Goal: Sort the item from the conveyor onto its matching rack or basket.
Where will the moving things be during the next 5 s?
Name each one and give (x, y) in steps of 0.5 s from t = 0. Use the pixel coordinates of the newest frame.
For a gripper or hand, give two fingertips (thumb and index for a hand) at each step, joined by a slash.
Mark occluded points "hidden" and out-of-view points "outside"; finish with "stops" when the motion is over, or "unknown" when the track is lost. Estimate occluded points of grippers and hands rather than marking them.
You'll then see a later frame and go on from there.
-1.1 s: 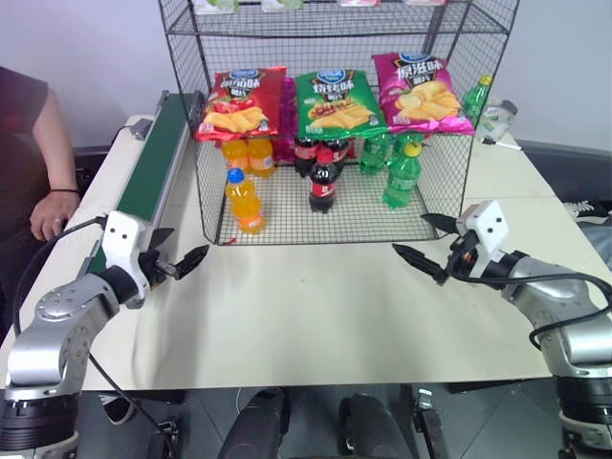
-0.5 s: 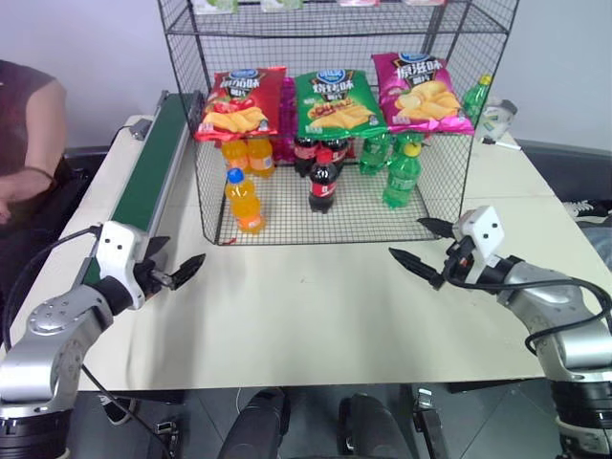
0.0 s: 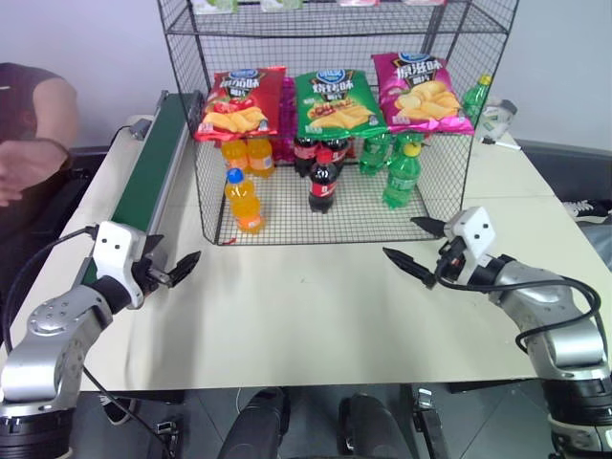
orange soda bottle with blue cap: (245, 203) (244, 203) (238, 208) (120, 108) (142, 104) (142, 120) (132, 140) (121, 161) (109, 187) (95, 215) (105, 224)
left gripper: (164, 235)/(201, 251) (160, 235)/(198, 249) (157, 231)/(196, 241) (157, 228)/(197, 235) (114, 227)/(167, 231) (76, 222)/(130, 224) (54, 210)/(113, 207) (55, 210)/(117, 207) (53, 212)/(111, 208) (54, 212)/(106, 207) (75, 209)/(121, 205)
right gripper: (382, 248)/(410, 219) (375, 240)/(404, 212) (368, 224)/(404, 201) (358, 208)/(399, 192) (338, 229)/(370, 204) (330, 240)/(358, 211) (326, 242)/(353, 213) (312, 255)/(335, 222) (309, 259)/(331, 225) stops
human hand: (11, 187)/(5, 204) (228, 170)/(245, 166) (208, 178)/(228, 179) (83, 70)/(107, 63) (107, 79)/(125, 73) (72, 89)/(98, 77) (29, 228)/(34, 243) (27, 229)/(32, 245) (26, 231)/(32, 247) (31, 231)/(39, 246) (30, 230)/(38, 245)

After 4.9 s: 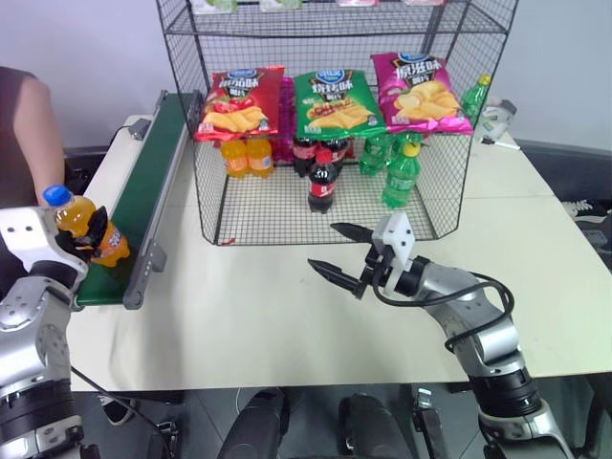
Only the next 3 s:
orange soda bottle with blue cap: (89, 228) (171, 211) (237, 204) (248, 202) (252, 199) stops
left gripper: (58, 212)/(103, 207) (143, 197)/(190, 196) (217, 193)/(254, 192) (230, 187)/(264, 185) (230, 182)/(269, 179) (196, 183)/(238, 190) (164, 219)/(202, 235)
right gripper: (307, 259)/(330, 225) (311, 254)/(334, 220) (316, 248)/(341, 214) (318, 248)/(345, 214) (320, 249)/(346, 215) (326, 247)/(352, 213) (347, 238)/(374, 207)
human hand: (32, 229)/(40, 245) (19, 232)/(28, 247) (19, 228)/(28, 242) (18, 229)/(27, 242) (13, 230)/(22, 245) stops

